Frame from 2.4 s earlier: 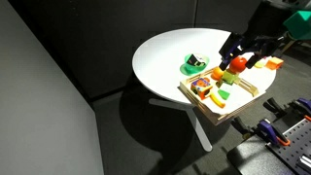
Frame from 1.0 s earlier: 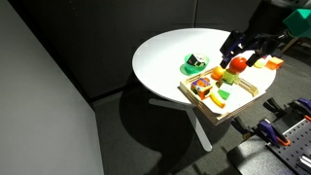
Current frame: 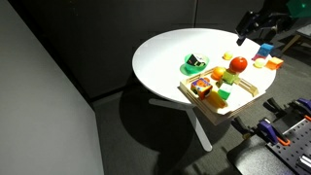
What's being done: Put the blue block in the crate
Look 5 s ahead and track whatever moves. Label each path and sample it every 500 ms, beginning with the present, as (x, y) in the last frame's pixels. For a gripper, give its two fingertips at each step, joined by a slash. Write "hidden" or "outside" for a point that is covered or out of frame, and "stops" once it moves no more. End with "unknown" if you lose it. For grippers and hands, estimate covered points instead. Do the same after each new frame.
gripper: (265, 42)/(240, 45) (272, 42)/(247, 43) (276, 42)/(251, 44) (276, 36)/(253, 39) (277, 36)/(255, 38) (277, 36)/(255, 38) (285, 33)/(262, 34) (296, 29)/(271, 29) (293, 30)/(269, 29) (286, 34)/(264, 34) (284, 37)/(264, 37)

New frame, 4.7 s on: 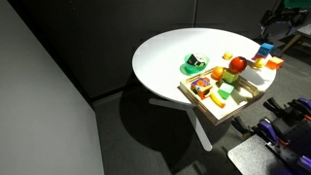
gripper: (285, 35)/(263, 35) (285, 39)/(265, 38) (285, 40)/(264, 39) (286, 41)/(265, 40) (285, 42)/(265, 39) (283, 43)/(264, 40) (281, 44)/(263, 41) (278, 46)/(261, 43) (277, 47)/(260, 44) stops

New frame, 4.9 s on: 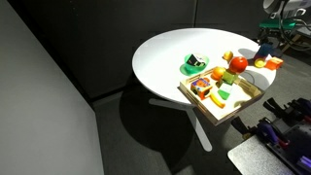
blue block: (265, 50) (265, 50) (268, 47) (272, 43) (270, 42) (267, 45) (266, 47) (266, 47) (262, 45) (255, 42) (247, 41)
gripper: (277, 48)/(260, 46) (272, 49)/(262, 47) (274, 47)/(264, 46) (280, 41)/(269, 41) (278, 38)/(267, 39) (273, 40)/(262, 42) (271, 43)/(261, 45) (271, 43)/(261, 45) (269, 43)/(259, 45) (261, 40)/(251, 42) (253, 35)/(243, 38)

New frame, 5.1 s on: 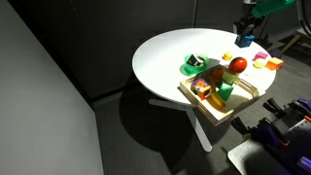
blue block: (244, 41) (239, 44) (238, 48) (237, 52) (233, 56) (228, 62) (219, 83) (216, 89) stops
gripper: (250, 36)/(241, 39) (244, 39)/(236, 43) (244, 40)/(236, 46) (241, 44)/(235, 51) (236, 48)/(231, 55) (232, 55)/(226, 61) (233, 56)/(225, 66) (239, 50)/(226, 60) (248, 41)/(233, 50) (257, 36)/(241, 45) (261, 29)/(244, 37)

